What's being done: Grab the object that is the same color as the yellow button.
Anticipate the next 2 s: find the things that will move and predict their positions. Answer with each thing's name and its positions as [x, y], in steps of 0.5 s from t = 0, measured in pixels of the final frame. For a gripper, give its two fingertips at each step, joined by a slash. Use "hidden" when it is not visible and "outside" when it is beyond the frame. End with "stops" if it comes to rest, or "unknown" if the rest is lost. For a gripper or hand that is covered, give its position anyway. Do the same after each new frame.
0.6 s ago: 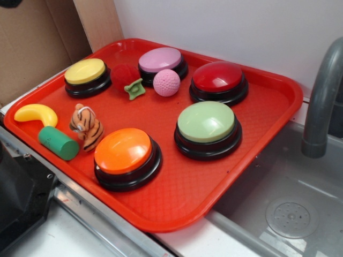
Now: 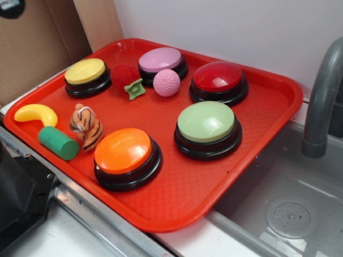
yellow toy banana: [38, 114] [38, 114] [38, 114] [41, 114] [44, 113]
robot's right gripper: outside/[14, 16] outside/[36, 43] [6, 92]/[48, 84] [21, 122]/[59, 110] [35, 131]/[71, 121]

